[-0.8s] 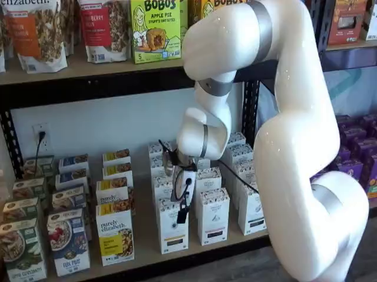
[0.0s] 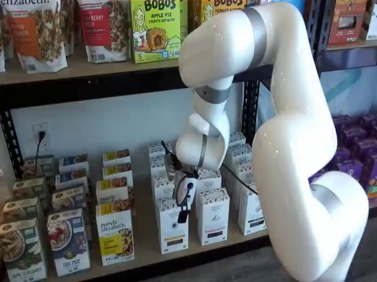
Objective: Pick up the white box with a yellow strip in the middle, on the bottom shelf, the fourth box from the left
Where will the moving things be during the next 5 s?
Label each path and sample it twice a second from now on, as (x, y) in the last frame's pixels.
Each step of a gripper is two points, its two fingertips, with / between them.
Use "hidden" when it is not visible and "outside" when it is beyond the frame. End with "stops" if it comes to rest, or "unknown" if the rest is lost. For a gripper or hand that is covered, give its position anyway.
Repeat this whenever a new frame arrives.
gripper: (182, 221)/(176, 200) (180, 217)/(174, 197) (177, 214)/(172, 194) (176, 213)/(171, 193) (175, 214)/(170, 195) (175, 216)/(171, 197) (177, 216)/(172, 198) (178, 218)/(173, 200) (177, 217)/(173, 202) stops

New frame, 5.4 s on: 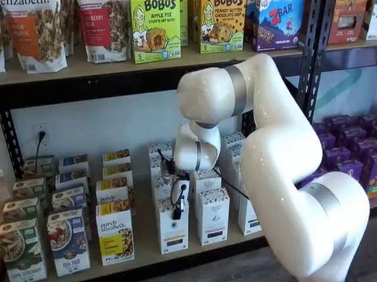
white box with yellow strip: (173, 226) (172, 229) (173, 232) (176, 233) (177, 233) (178, 233) (182, 230) (187, 225) (191, 221) (200, 207) (205, 198)
gripper: (176, 216)/(173, 204) (176, 219)/(173, 208) (177, 225)/(174, 213) (181, 223)/(177, 211) (182, 223)/(178, 210) (183, 222)/(179, 209) (187, 220)/(182, 207) (192, 216)/(187, 201) (199, 206)/(193, 191) (207, 192)/(201, 178) (217, 175)/(210, 161)

